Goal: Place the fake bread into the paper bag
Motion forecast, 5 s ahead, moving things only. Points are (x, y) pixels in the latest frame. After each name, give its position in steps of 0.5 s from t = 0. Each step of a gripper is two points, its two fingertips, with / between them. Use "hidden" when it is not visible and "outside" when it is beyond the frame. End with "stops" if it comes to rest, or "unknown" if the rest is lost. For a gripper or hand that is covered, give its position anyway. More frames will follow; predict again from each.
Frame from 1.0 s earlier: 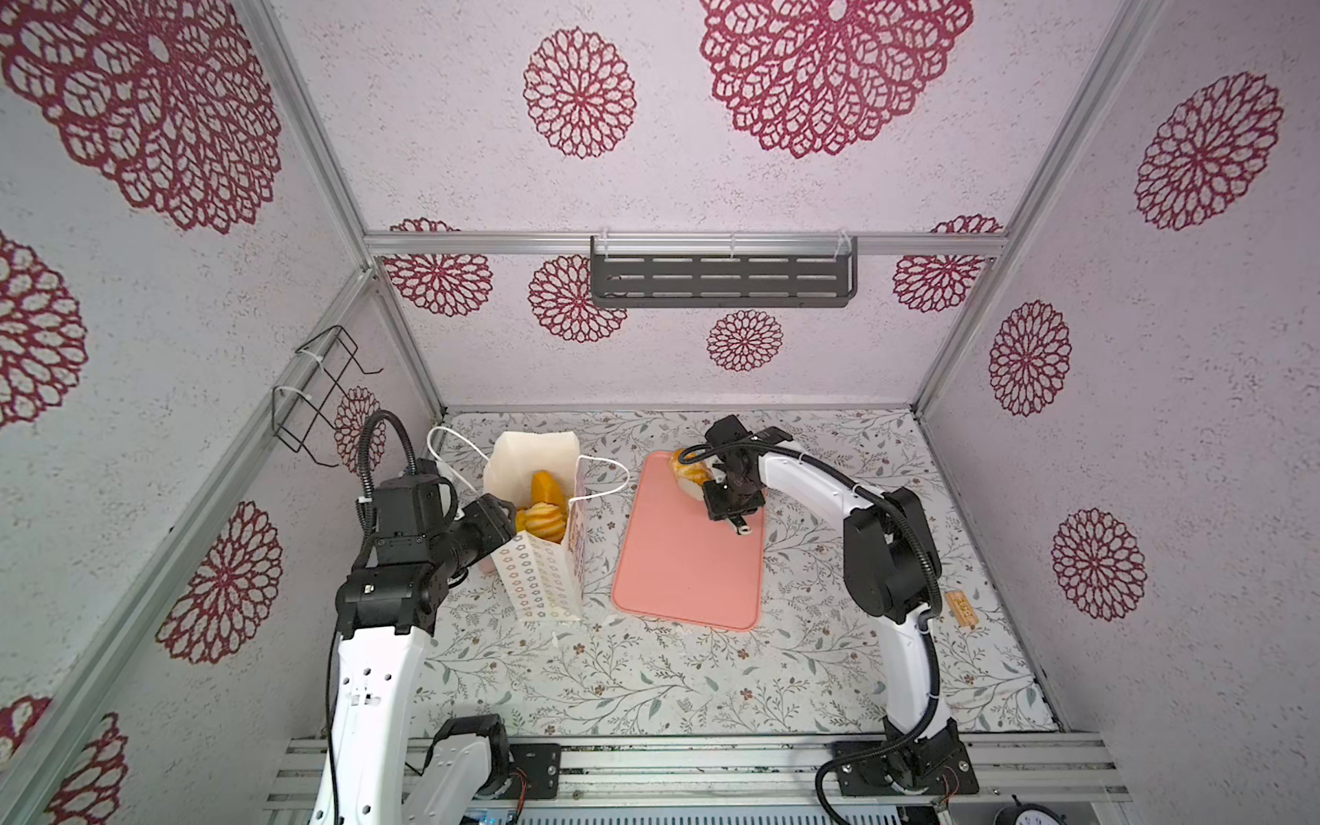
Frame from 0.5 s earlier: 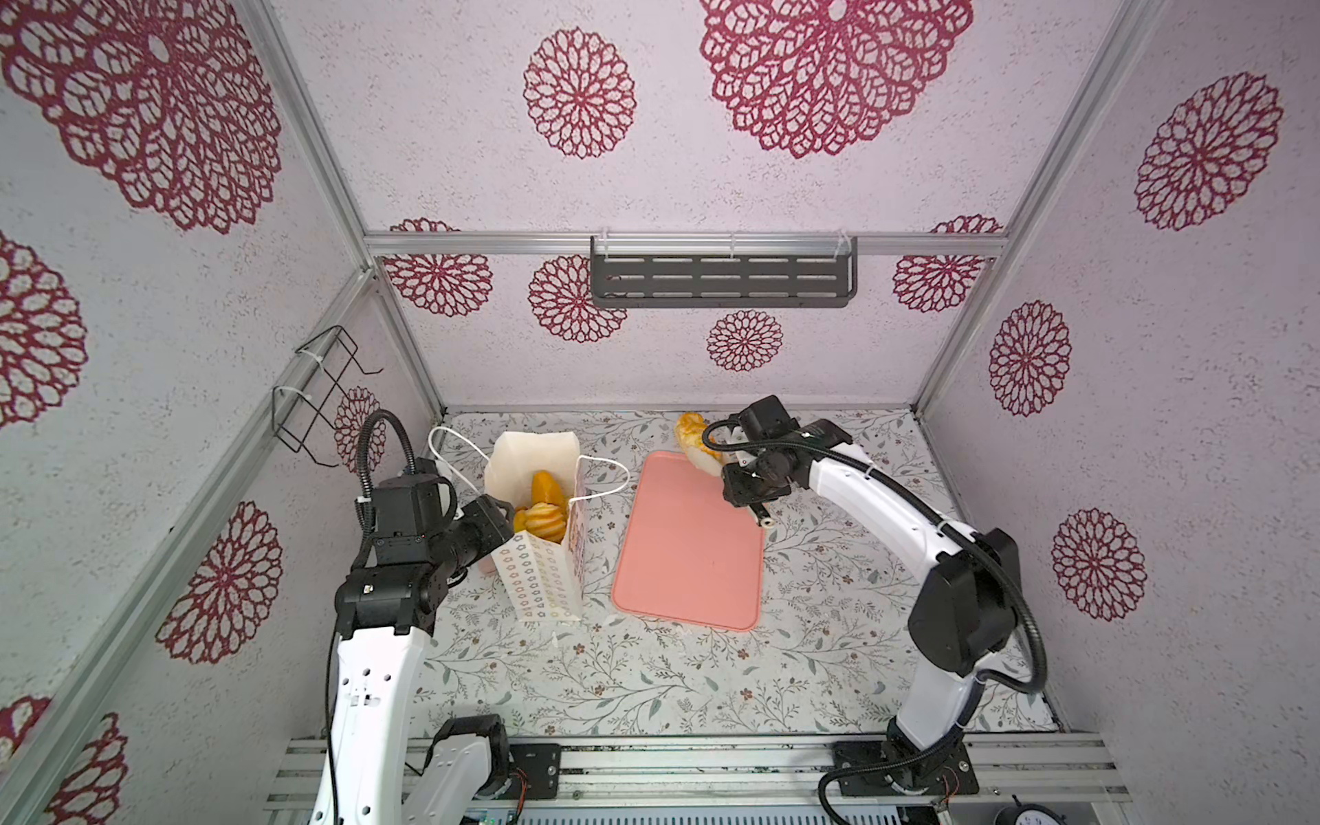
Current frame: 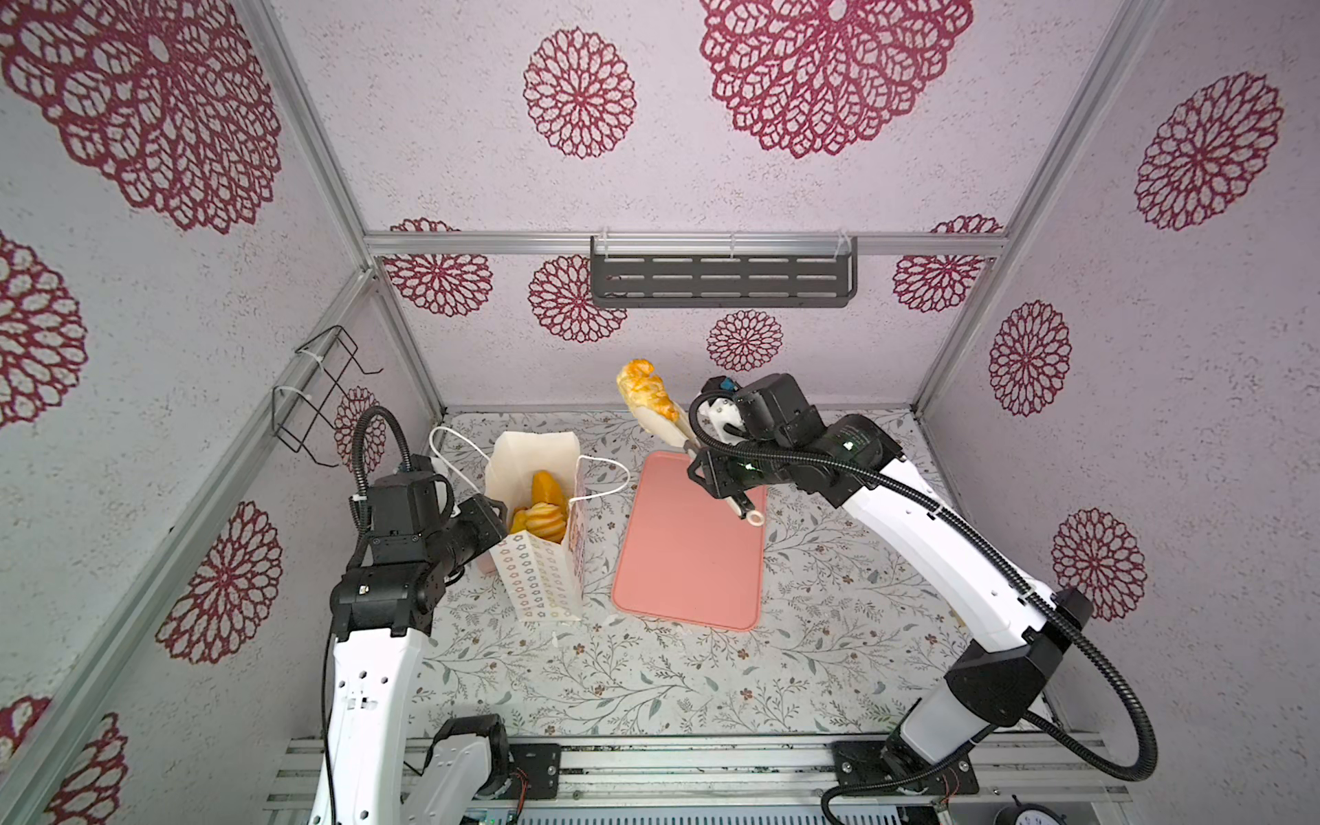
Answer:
golden fake bread: (648, 392) (574, 416) (540, 452) (557, 491) stops
cream-tipped metal tongs: (697, 462) (638, 492) (598, 518) (612, 500) (712, 515) (826, 553) (811, 563) (803, 570) (797, 573) (800, 572) (811, 567)
robot's left gripper: (485, 519)/(504, 506) (482, 519)/(493, 512) (481, 521)/(489, 516) (463, 524)/(487, 510) (435, 537)/(475, 514) (427, 586)/(464, 552) (409, 613)/(441, 558) (399, 603)/(423, 549) (367, 570)/(401, 520) (375, 555)/(408, 507) (376, 557)/(410, 508)
robot's right gripper: (689, 474)/(705, 469) (608, 507)/(625, 497) (589, 528)/(612, 516) (587, 524)/(612, 511) (718, 463)/(743, 458) (811, 562)/(834, 565) (800, 571)/(833, 578) (794, 560)/(843, 573) (799, 539)/(840, 551) (806, 574)/(831, 582) (835, 571)/(841, 574)

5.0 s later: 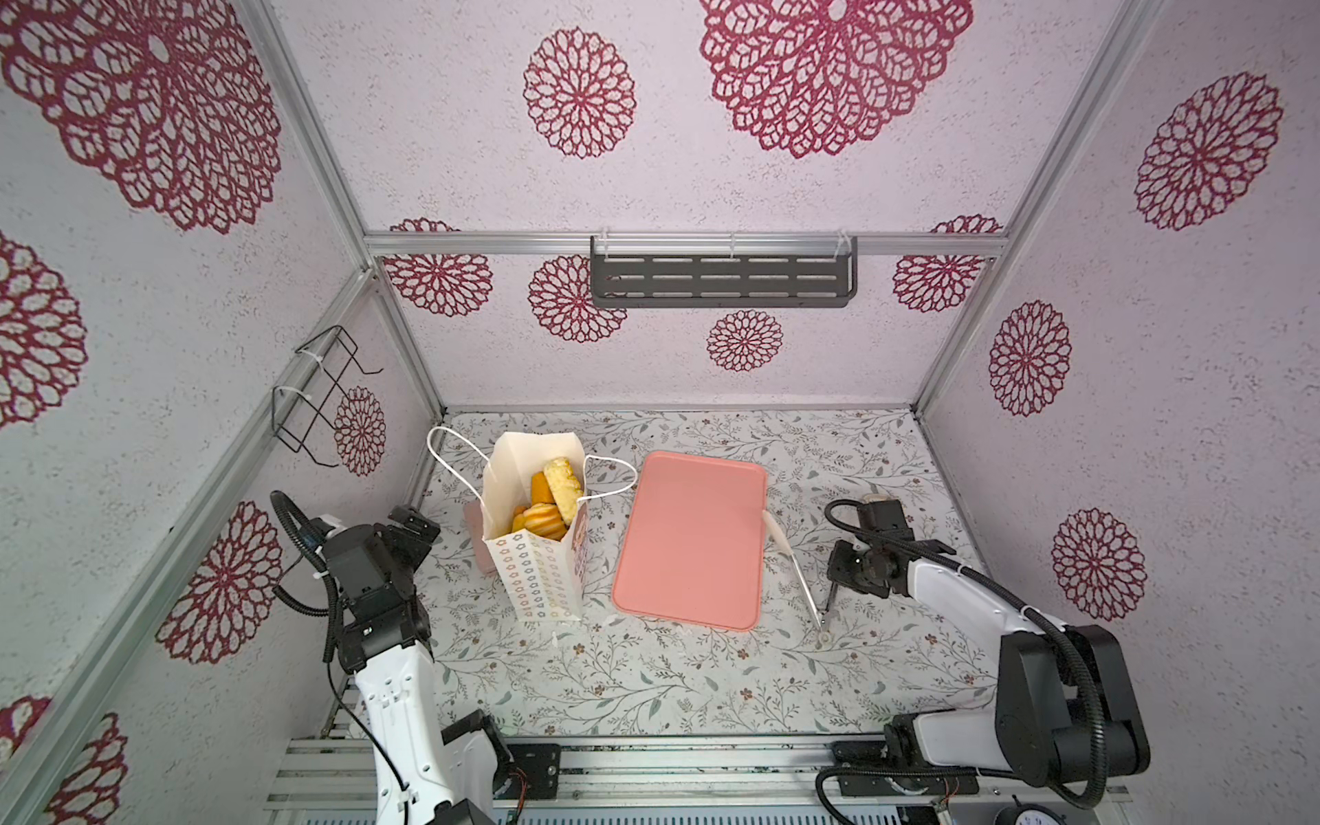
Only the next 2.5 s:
cream-tipped metal tongs: (811, 567) (832, 567) stops
robot's left gripper: (376, 557)/(410, 508) (369, 561)/(404, 515) (367, 562)/(412, 519) (401, 548)/(448, 516) (426, 538)/(475, 512) (430, 524)/(479, 501)
robot's right gripper: (835, 571)/(841, 574) (847, 566)/(883, 583) (863, 498)/(915, 518) (877, 525)/(931, 544) (858, 526)/(912, 537) (857, 521)/(910, 531)

